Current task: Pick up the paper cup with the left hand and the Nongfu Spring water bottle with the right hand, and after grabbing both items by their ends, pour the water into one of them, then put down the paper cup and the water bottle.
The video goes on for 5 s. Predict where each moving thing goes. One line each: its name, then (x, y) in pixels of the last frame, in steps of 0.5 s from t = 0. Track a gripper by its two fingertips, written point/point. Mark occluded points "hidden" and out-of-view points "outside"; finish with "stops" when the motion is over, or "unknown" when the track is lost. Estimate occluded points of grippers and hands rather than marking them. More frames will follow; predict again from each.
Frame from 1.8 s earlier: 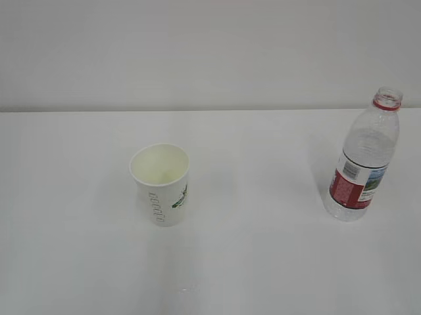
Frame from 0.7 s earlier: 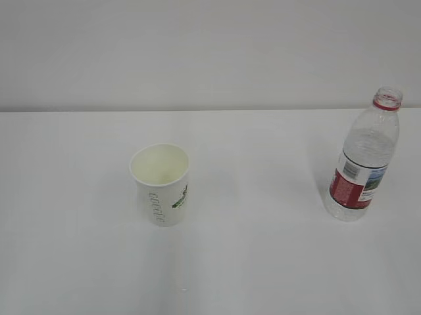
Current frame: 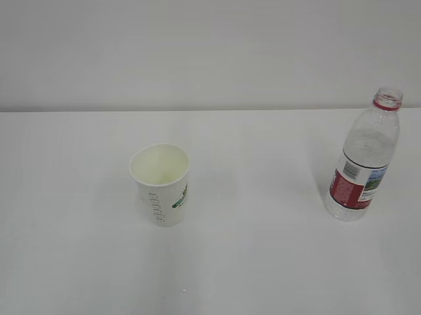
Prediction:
robot's left gripper: outside outside outside outside outside outside outside outside/(10, 115) outside/(40, 182) (23, 197)/(61, 206) (41, 224)/(74, 235)
robot's right gripper: outside outside outside outside outside outside (406, 84)/outside (381, 133)/outside (381, 170)/outside (371, 199)/(413, 187) (363, 195)/(403, 187)

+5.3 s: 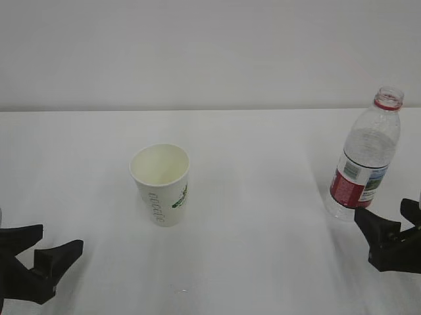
robot's left gripper: (42, 234)/(75, 246) (45, 226)/(79, 237) (47, 221)/(81, 232) stops
robot's right gripper: (362, 216)/(401, 208) (366, 215)/(406, 208) (365, 215)/(404, 207) (362, 231)/(401, 218) (356, 242)/(393, 229) (349, 203)/(387, 194) (346, 190)/(384, 183) (336, 179)/(373, 173) (330, 173)/(365, 167) (328, 166)/(363, 161) (332, 171)/(363, 166)

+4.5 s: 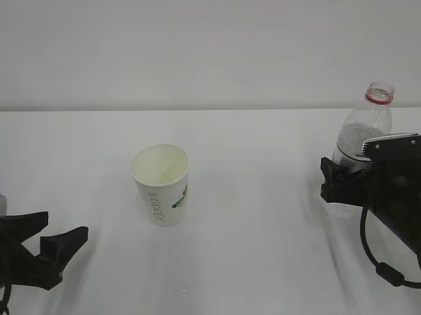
clear water bottle with red label: (357, 153) (365, 159) (378, 154) (395, 135) (389, 140) (387, 139) stops
robot's left gripper: (47, 221)/(81, 232) (48, 221)/(81, 232) (60, 225)/(91, 239) (66, 224)/(101, 244) (79, 202)/(110, 223) (86, 179)/(108, 199) (104, 190)/(119, 211) (108, 189)/(120, 208) (112, 189)/(121, 218) (120, 181)/(134, 211) (131, 175)/(148, 203)
robot's right gripper: (328, 166)/(363, 161) (332, 172)/(363, 167) (349, 165)/(383, 159) (364, 143)/(400, 137) (356, 150)/(391, 142) (355, 151)/(389, 142) (351, 152)/(386, 142) stops

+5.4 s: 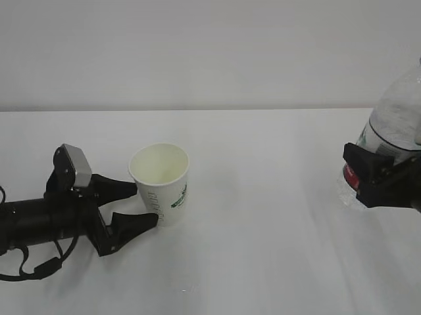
white paper cup: (161, 183) (161, 183) (163, 179) (172, 180) (178, 179) (180, 177) (183, 179) (169, 182) (146, 176) (139, 179) (139, 189)
clear water bottle with red label: (385, 139) (385, 139) (384, 139) (384, 139) (384, 139) (384, 140) (384, 140) (384, 140) (384, 140) (379, 145) (371, 153)
robot's left gripper: (134, 191)/(151, 216) (139, 196)/(157, 222) (143, 184)/(160, 211) (159, 179)/(175, 208) (174, 185)/(191, 214) (180, 176)/(199, 203) (185, 181)/(201, 203) (176, 186)/(191, 207) (154, 179)/(171, 200) (150, 172)/(166, 196) (156, 173)/(165, 208)
robot's right gripper: (351, 151)/(385, 143) (351, 151)/(385, 143) (350, 151)/(384, 143) (350, 152)/(384, 143) (350, 151)/(384, 143) (350, 152)/(384, 144) (350, 153)/(384, 145) (350, 153)/(384, 145) (350, 153)/(384, 146) (344, 162)/(377, 153) (332, 168)/(363, 157)

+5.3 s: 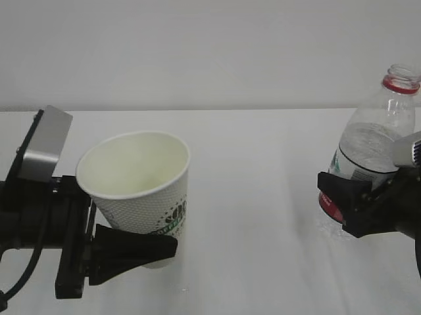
white paper cup: (139, 195) (175, 206) (212, 218) (253, 225) (254, 222) (253, 217) (253, 211) (252, 206) (252, 204) (254, 210) (254, 210)
clear water bottle with red label: (365, 157) (359, 161) (353, 164) (353, 164) (339, 135) (342, 111) (345, 87) (343, 79) (340, 73) (337, 74) (335, 80)
robot's left gripper: (167, 194)/(171, 235) (206, 240)/(205, 298) (229, 219)/(237, 272) (262, 225)/(273, 277) (265, 222)/(276, 275) (264, 222)/(275, 275) (263, 212)/(276, 260) (263, 208)/(275, 256) (260, 199)/(274, 246) (262, 211)/(273, 263) (268, 212)/(278, 266)
robot's right gripper: (324, 179)/(354, 167) (315, 189)/(342, 174) (313, 191)/(340, 176) (313, 191)/(339, 176) (299, 166)/(325, 146) (305, 131)/(331, 103) (312, 131)/(337, 97) (314, 122)/(337, 84) (315, 106)/(336, 64) (317, 106)/(335, 62) (318, 106)/(333, 61)

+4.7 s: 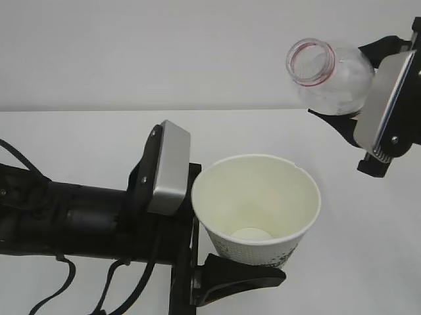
white paper cup: (255, 215) (254, 207) (257, 206) (272, 219) (268, 207) (265, 197) (265, 196) (266, 200) stops
clear water bottle with red label: (335, 79) (334, 81) (334, 83) (336, 82) (338, 81) (343, 74) (345, 72) stops
robot's left gripper: (265, 213)/(275, 266) (266, 213)/(276, 266) (262, 200)/(275, 248) (275, 218)/(292, 267) (272, 204)/(291, 250) (269, 194)/(289, 238) (268, 191)/(289, 234) (266, 199)/(286, 244) stops
robot's right gripper: (317, 106)/(334, 62) (318, 106)/(333, 61) (321, 101)/(335, 55) (323, 97)/(336, 51) (327, 91)/(339, 45) (334, 83)/(346, 37) (337, 77)/(350, 31) (337, 74)/(349, 28) (337, 74)/(348, 27) (336, 70)/(348, 23) (336, 70)/(348, 23)

